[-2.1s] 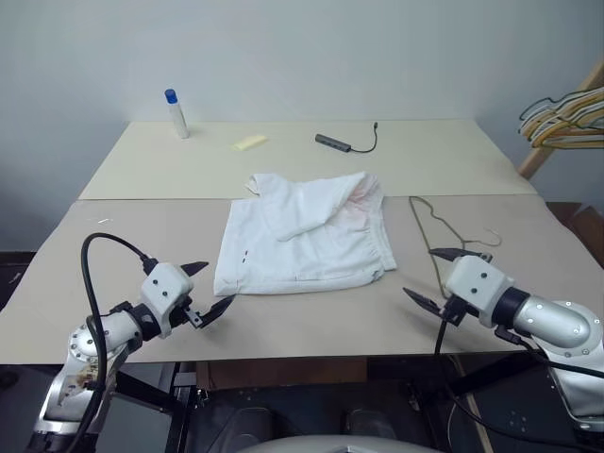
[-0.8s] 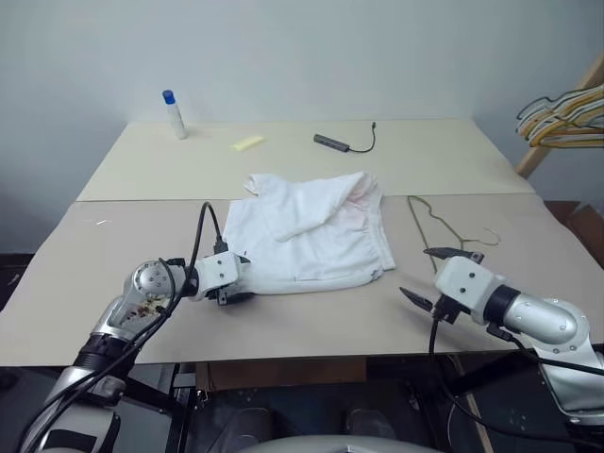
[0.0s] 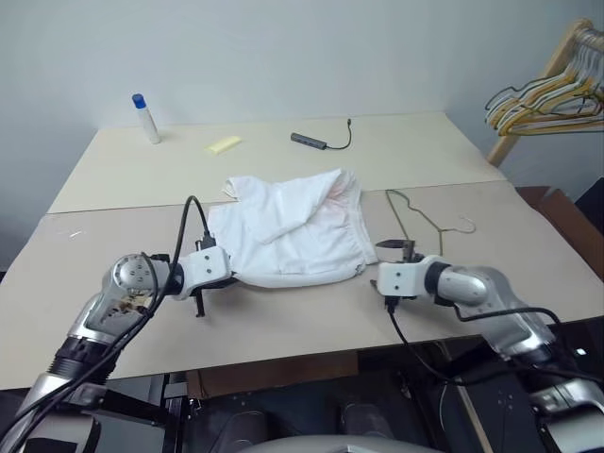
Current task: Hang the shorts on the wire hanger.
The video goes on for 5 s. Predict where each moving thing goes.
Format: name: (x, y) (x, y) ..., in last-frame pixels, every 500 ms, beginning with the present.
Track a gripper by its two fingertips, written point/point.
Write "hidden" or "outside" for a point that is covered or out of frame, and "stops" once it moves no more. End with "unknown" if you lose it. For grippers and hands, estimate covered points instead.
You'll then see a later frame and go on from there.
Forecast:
white shorts: (291, 231) (287, 231) (285, 232) (288, 194) (295, 88) (283, 228) (270, 254) (267, 264) (263, 267) (256, 270) (254, 271)
green wire hanger: (426, 231) (426, 231) (428, 233) (437, 237) (423, 225) (417, 227) (425, 230) (425, 230) (422, 229) (413, 226) (400, 205)
left gripper: (236, 274)/(239, 279) (230, 271)/(233, 277) (229, 261)/(232, 267) (229, 165)/(231, 170) (177, 62)/(180, 67) (189, 288)/(191, 294) (192, 329)/(193, 344) (232, 294)/(234, 333) (276, 252)/(287, 304) (282, 252)/(293, 304) (272, 225)/(285, 267)
right gripper: (375, 244)/(370, 281) (355, 248)/(354, 273) (351, 251)/(350, 257) (352, 153)/(351, 160) (397, 59)/(394, 66) (347, 263)/(349, 270) (358, 287)/(362, 300) (390, 269)/(386, 287) (413, 246)/(394, 252) (406, 256)/(389, 262) (407, 243)/(401, 250)

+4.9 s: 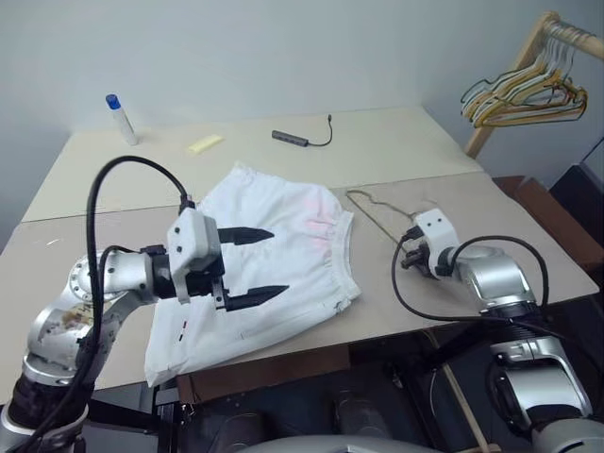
green wire hanger: (404, 220) (385, 144) (315, 126) (306, 139) (303, 153) (286, 146) (281, 139) (274, 131) (270, 114) (275, 113) (277, 112)
left gripper: (275, 235)/(290, 287) (263, 183)/(266, 187) (293, 152)/(299, 155) (277, 151)/(279, 154) (277, 156)/(280, 159) (256, 147)/(259, 150) (243, 138)/(246, 141) (230, 127)/(233, 131) (226, 114)/(229, 118) (232, 113)/(235, 117) (235, 112)/(237, 116)
right gripper: (408, 255)/(401, 263) (405, 194)/(401, 198) (354, 195)/(350, 199) (347, 206)/(343, 210) (345, 210)/(331, 232) (341, 219)/(329, 240) (329, 228)/(322, 243) (329, 232)/(325, 243) (323, 243)/(319, 257) (301, 239)/(296, 252) (294, 245)/(292, 250)

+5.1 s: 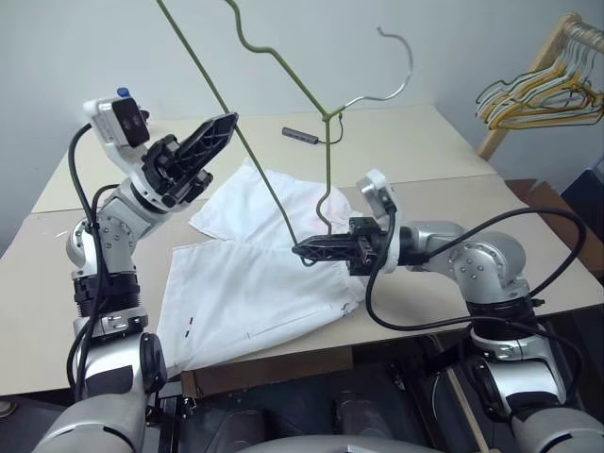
white shorts: (261, 267) (263, 266) (264, 264) (264, 264) (264, 264) (265, 264) (266, 263) (272, 261) (282, 256) (278, 256) (264, 262)
green wire hanger: (277, 112) (345, 166) (426, 243) (420, 256) (415, 264) (406, 257) (396, 250) (387, 237) (382, 211) (351, 183) (315, 181)
left gripper: (235, 112)/(238, 116) (239, 169)/(246, 187) (247, 222)/(260, 255) (249, 226)/(263, 260) (251, 231)/(265, 264) (250, 232)/(266, 265) (249, 240)/(265, 273) (249, 241)/(266, 273) (253, 226)/(272, 260) (235, 132)/(253, 180) (240, 119)/(246, 172)
right gripper: (293, 246)/(292, 250) (355, 274)/(353, 277) (436, 319)/(434, 323) (430, 322)/(428, 326) (425, 324)/(423, 327) (421, 318)/(420, 322) (415, 308)/(413, 312) (405, 292)/(403, 296) (401, 268)/(399, 272) (388, 243)/(386, 246) (369, 234)/(366, 238)

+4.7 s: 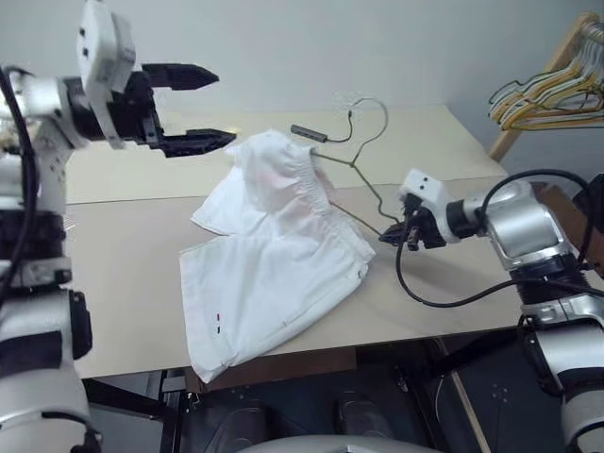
white shorts: (273, 257) (258, 266) (253, 270) (251, 271) (248, 270) (248, 268) (258, 261) (273, 253) (281, 247) (289, 241) (292, 239)
green wire hanger: (334, 176) (302, 185) (294, 189) (290, 190) (287, 179) (283, 171) (277, 170) (274, 167) (279, 170) (284, 172) (290, 170)
left gripper: (220, 78)/(237, 136) (254, 147)/(253, 196) (254, 176)/(257, 200) (248, 182)/(254, 194) (243, 176)/(250, 187) (238, 172)/(245, 182) (232, 171)/(238, 181) (226, 171)/(233, 181) (233, 171)/(240, 181) (239, 171)/(246, 181) (245, 166)/(252, 176)
right gripper: (381, 235)/(378, 239) (360, 233)/(357, 238) (356, 235)/(354, 239) (355, 230)/(351, 239) (382, 223)/(367, 242) (379, 241)/(361, 257) (368, 237)/(359, 246) (367, 226)/(365, 229) (368, 199)/(366, 204) (369, 173)/(366, 178) (364, 171)/(361, 177)

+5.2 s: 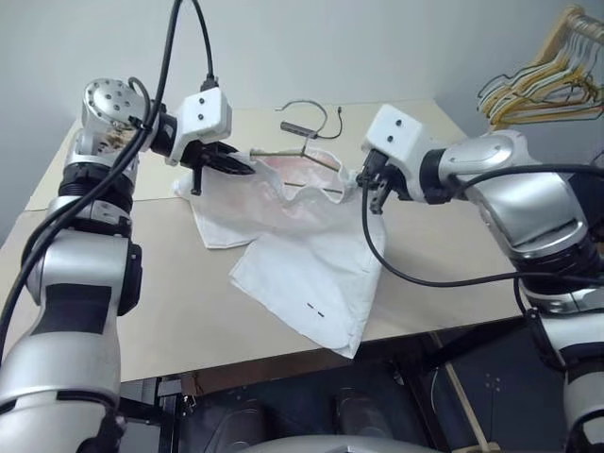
white shorts: (293, 238) (296, 240) (301, 240) (306, 240) (335, 236) (403, 227) (471, 219) (523, 218) (537, 223) (536, 232) (530, 237)
green wire hanger: (293, 168) (292, 171) (296, 168) (299, 165) (342, 162) (445, 159) (549, 155) hidden hidden hidden hidden
left gripper: (249, 163)/(256, 173) (247, 169)/(254, 179) (250, 167)/(257, 177) (254, 164)/(260, 174) (253, 153)/(263, 166) (249, 127)/(266, 149) (245, 101)/(269, 131) (263, 102)/(279, 147) (281, 137)/(290, 191) (285, 151)/(293, 205) (280, 154)/(291, 207)
right gripper: (361, 174)/(358, 180) (374, 195)/(363, 216) (370, 189)/(357, 206) (366, 184)/(352, 196) (395, 181)/(380, 192) (471, 181)/(458, 189) (547, 181)/(536, 187) outside outside outside outside

